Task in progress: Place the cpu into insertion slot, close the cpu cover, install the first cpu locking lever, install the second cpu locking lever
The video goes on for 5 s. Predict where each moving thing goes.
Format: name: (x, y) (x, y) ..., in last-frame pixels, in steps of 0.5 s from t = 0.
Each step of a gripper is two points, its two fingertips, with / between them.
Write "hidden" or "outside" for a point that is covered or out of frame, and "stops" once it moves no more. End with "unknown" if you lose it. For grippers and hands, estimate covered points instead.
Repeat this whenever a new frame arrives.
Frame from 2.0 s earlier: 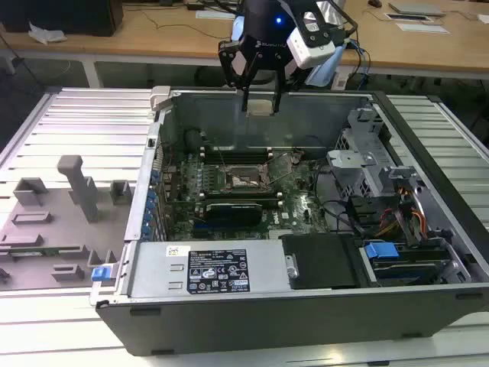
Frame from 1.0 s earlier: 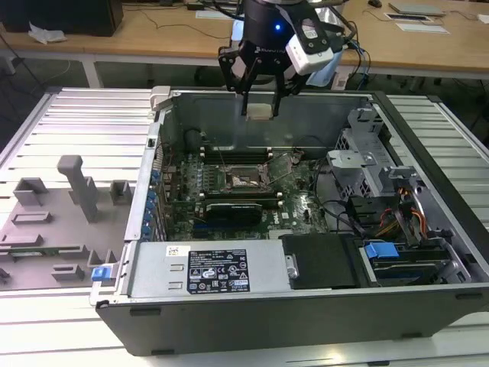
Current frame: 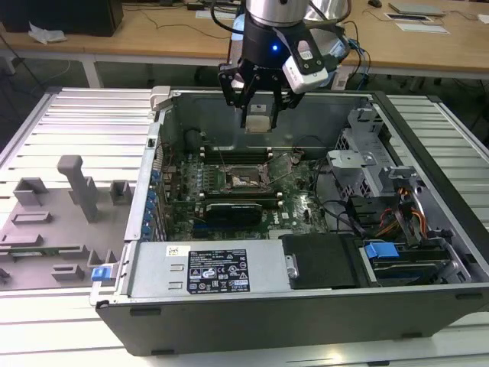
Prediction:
silver square CPU chip: (258, 124) (258, 127) (257, 129) (257, 131) (257, 135) (257, 137) (257, 139) (257, 140) (258, 142) (258, 145) (258, 148)
gripper: (270, 126)/(245, 125) (270, 130)/(245, 129) (269, 133)/(245, 132) (269, 135)/(245, 134) (269, 137)/(245, 136) (269, 140)/(245, 137) (270, 142)/(246, 138) (270, 144)/(247, 139) (271, 148)/(248, 141) (271, 151)/(250, 142) (271, 155)/(252, 144)

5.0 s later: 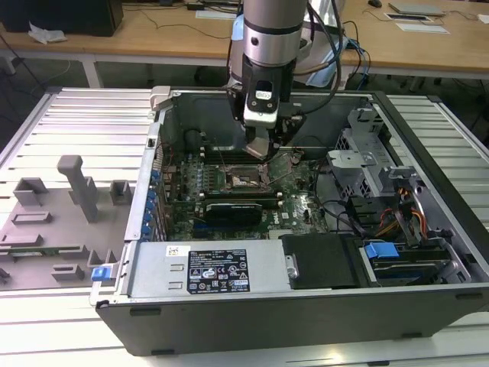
silver square CPU chip: (258, 148) (258, 151) (258, 153) (258, 155) (258, 156) (257, 158) (255, 160) (254, 163) (252, 165) (251, 167) (249, 169)
gripper: (271, 155)/(252, 144) (271, 158)/(254, 146) (270, 161)/(255, 148) (270, 162)/(256, 149) (269, 164)/(258, 150) (268, 167)/(259, 151) (268, 168)/(261, 152) (265, 171)/(261, 155) (259, 175)/(256, 159) (256, 177)/(253, 161) (253, 180)/(251, 164)

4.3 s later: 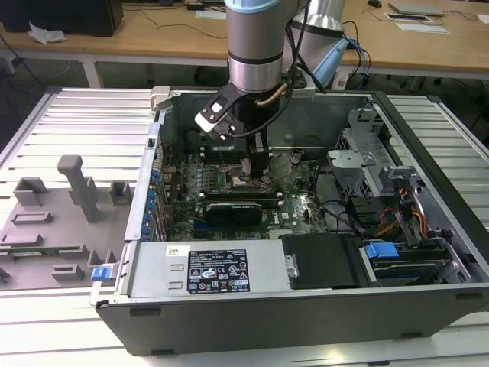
silver square CPU chip: (251, 167) (250, 169) (248, 171) (247, 172) (245, 175) stops
gripper: (257, 176)/(254, 160) (254, 179)/(251, 163) (252, 181)/(249, 165) (249, 182)/(247, 166) (248, 184)/(246, 168) (247, 186)/(245, 170) (246, 186)/(245, 171) (246, 186)/(244, 171) (246, 187)/(244, 171) (246, 187)/(244, 169) (247, 184)/(245, 166)

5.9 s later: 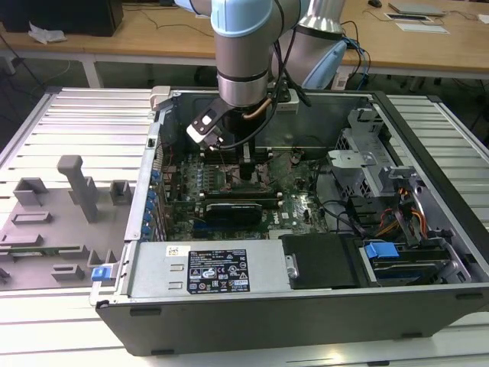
gripper: (246, 181)/(245, 170) (246, 175)/(246, 175) (246, 175)/(246, 175) (246, 173)/(246, 172) (247, 168)/(247, 168) (248, 160)/(248, 159) (246, 159)/(246, 159) (249, 159)/(249, 159) stops

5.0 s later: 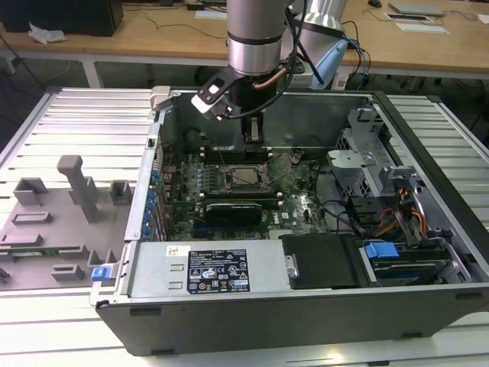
gripper: (251, 159)/(250, 159) (258, 159)/(258, 159) (272, 160)/(272, 159) (291, 160)/(291, 159) (301, 160)/(301, 160) (302, 164)/(302, 164) (302, 166)/(302, 166) (297, 165)/(297, 165) stops

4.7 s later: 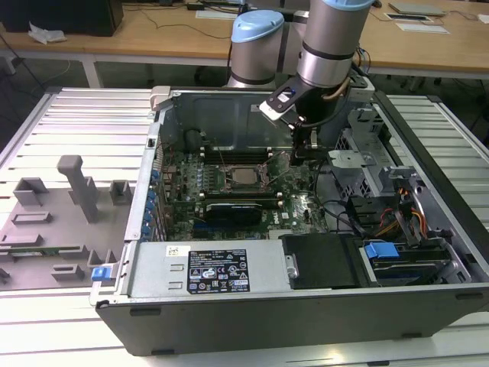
hinged metal CPU cover: (276, 167) (275, 166) (271, 165) (270, 165) (267, 164) (263, 164) (253, 171) (244, 177) stops
gripper: (296, 164)/(296, 164) (294, 164)/(294, 164) (288, 163)/(288, 163) (286, 163)/(286, 163) (280, 163)/(280, 162) (275, 162)/(275, 162) (270, 161)/(270, 161) (265, 161)/(265, 161) (256, 163)/(256, 163) (249, 166)/(249, 166) (249, 166)/(249, 166)

